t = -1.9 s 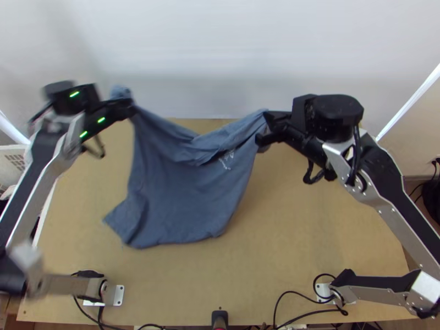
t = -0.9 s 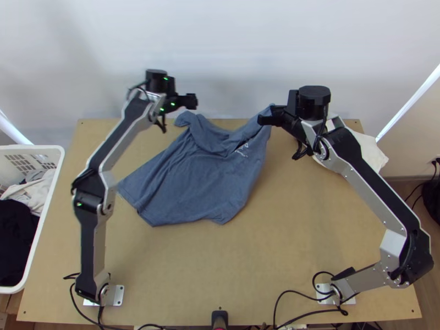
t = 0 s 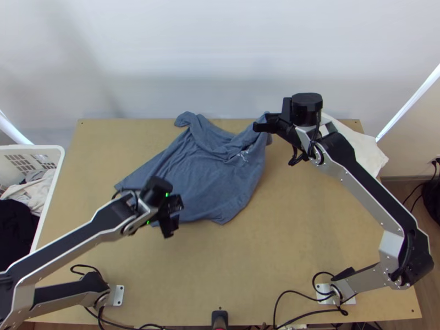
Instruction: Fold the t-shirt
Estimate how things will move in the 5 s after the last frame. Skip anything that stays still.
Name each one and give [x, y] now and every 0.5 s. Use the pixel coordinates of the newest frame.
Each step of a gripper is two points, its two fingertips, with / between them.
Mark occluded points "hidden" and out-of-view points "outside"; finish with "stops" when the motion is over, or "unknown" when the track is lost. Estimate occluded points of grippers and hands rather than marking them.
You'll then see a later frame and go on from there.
blue t-shirt: [201, 173] [199, 173] [199, 173] [200, 171] [206, 165] [217, 183] [229, 201] [223, 213] [217, 206] [210, 193] [210, 194]
robot's left gripper: [177, 204]/[177, 204] [174, 220]/[174, 220] [176, 219]/[176, 219] [176, 208]/[176, 208] [166, 160]/[179, 185] [165, 159]/[181, 188] [145, 182]/[154, 193] [164, 216]/[164, 216] [170, 190]/[170, 190] [165, 165]/[165, 165] [149, 181]/[149, 181]
robot's right gripper: [266, 112]/[266, 112] [263, 116]/[263, 116] [263, 119]/[263, 119] [263, 119]/[263, 119] [264, 119]/[264, 119] [275, 111]/[275, 111] [323, 128]/[323, 128] [285, 145]/[285, 145] [269, 140]/[269, 140] [273, 126]/[273, 126] [272, 127]/[272, 127]

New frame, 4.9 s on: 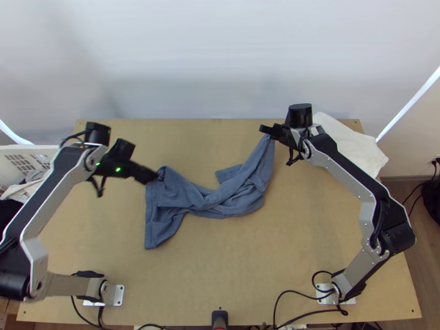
blue t-shirt: [210, 194] [210, 194] [210, 194] [210, 195] [210, 195] [210, 195] [207, 185] [203, 172] [199, 160] [205, 105] [196, 89]
robot's left gripper: [154, 172]/[154, 172] [149, 207]/[149, 207] [163, 215]/[163, 215] [163, 214]/[163, 214] [160, 208]/[160, 208] [164, 204]/[164, 204] [170, 200]/[170, 200] [146, 169]/[146, 169] [106, 106]/[136, 109] [60, 51]/[101, 50] [9, 33]/[25, 32]
robot's right gripper: [272, 127]/[272, 127] [269, 128]/[269, 128] [270, 129]/[270, 129] [270, 129]/[270, 129] [271, 131]/[271, 131] [270, 130]/[270, 130] [272, 131]/[272, 131] [286, 121]/[286, 121] [303, 78]/[303, 78] [333, 37]/[333, 37] [407, 26]/[407, 26]

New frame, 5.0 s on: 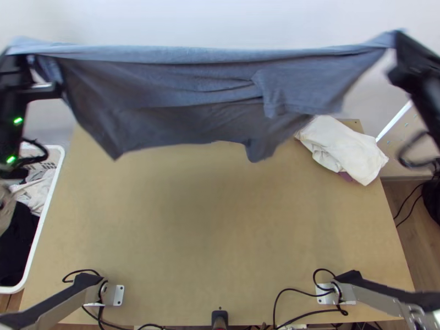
blue t-shirt: [196, 89] [207, 170] [210, 219] [208, 221] [206, 208] [206, 194] [205, 189] stops
robot's left gripper: [9, 33]/[25, 32] outside [39, 151]/[65, 151] [78, 158]/[111, 158] [109, 141]/[126, 138] [125, 122]/[132, 120] [130, 119]/[130, 119] [110, 119]/[110, 119] [104, 141]/[104, 141] [100, 148]/[100, 148] [97, 151]/[97, 151]
robot's right gripper: [407, 26]/[407, 26] outside [379, 171]/[379, 171] [313, 150]/[313, 150] [293, 133]/[293, 133] [275, 108]/[295, 116] [285, 115]/[285, 115] [303, 151]/[303, 151] [308, 209]/[308, 209] [298, 213]/[298, 213] [287, 213]/[287, 213]

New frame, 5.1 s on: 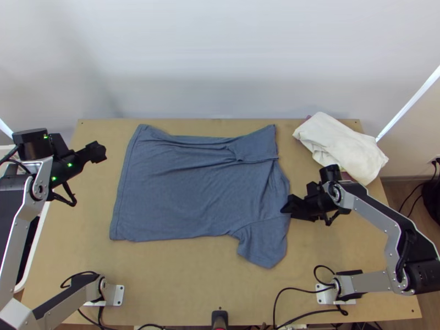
blue t-shirt: [205, 190] [205, 190] [206, 190] [206, 190] [206, 190] [209, 187] [211, 163] [213, 137] [198, 108] [242, 103] [215, 189]
robot's left gripper: [96, 151]/[96, 151] [95, 152]/[95, 152] [111, 207]/[111, 207] [113, 231]/[113, 231] [114, 239]/[114, 239] [118, 220]/[118, 220] [88, 163]/[116, 162] [63, 113]/[94, 105] [35, 56]/[67, 44] outside outside
robot's right gripper: [285, 212]/[285, 212] [284, 213]/[284, 213] [287, 214]/[287, 214] [287, 214]/[287, 214] [287, 213]/[287, 213] [289, 209]/[289, 209] [295, 171]/[295, 171] [309, 112]/[309, 112] [325, 44]/[325, 44] [403, 51]/[403, 51] [438, 137]/[438, 137]

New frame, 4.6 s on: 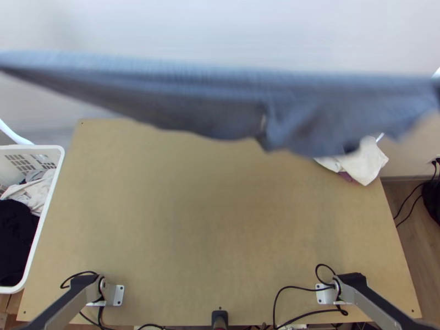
blue t-shirt: [254, 103] [206, 211] [208, 239] [215, 232] [215, 222] [210, 204] [210, 206] [210, 212] stops
robot's left gripper: outside outside [77, 185]/[95, 180] [100, 175]/[123, 168] [105, 163]/[126, 154] [106, 149]/[127, 141] [111, 156]/[125, 150] [116, 173]/[116, 173] [117, 184]/[117, 184] [119, 196]/[119, 196] [107, 199]/[107, 199]
robot's right gripper: [438, 72]/[438, 72] [416, 142]/[416, 142] [317, 180]/[317, 180] [292, 173]/[292, 173] [281, 151]/[281, 151] [278, 138]/[278, 138] [278, 144]/[278, 144] [282, 152]/[282, 152] [284, 171]/[284, 171] [290, 179]/[290, 179] [304, 206]/[304, 206]

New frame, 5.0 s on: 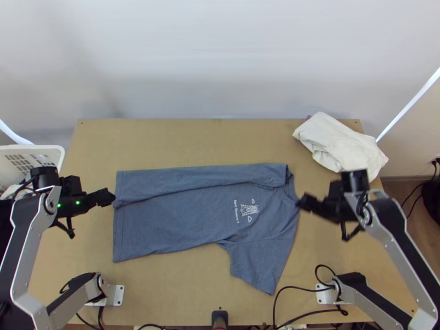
blue t-shirt: [210, 215] [210, 215] [210, 215] [210, 215] [210, 215] [210, 215] [210, 215] [210, 213] [211, 207] [211, 200] [212, 197]
robot's left gripper: [107, 199]/[107, 199] [105, 202]/[105, 202] [105, 203]/[105, 203] [103, 213]/[103, 213] [104, 243]/[104, 243] [115, 257]/[115, 257] [116, 258]/[116, 258] [117, 259]/[117, 259] [109, 244]/[109, 244] [100, 211]/[123, 216] [100, 184]/[123, 184]
robot's right gripper: [304, 206]/[304, 206] [298, 237]/[298, 237] [292, 244]/[292, 244] [287, 241]/[287, 241] [286, 241]/[286, 241] [286, 240]/[286, 240] [286, 239]/[286, 239] [287, 238]/[287, 238] [294, 232]/[294, 232] [290, 205]/[290, 205] [286, 178]/[286, 178]

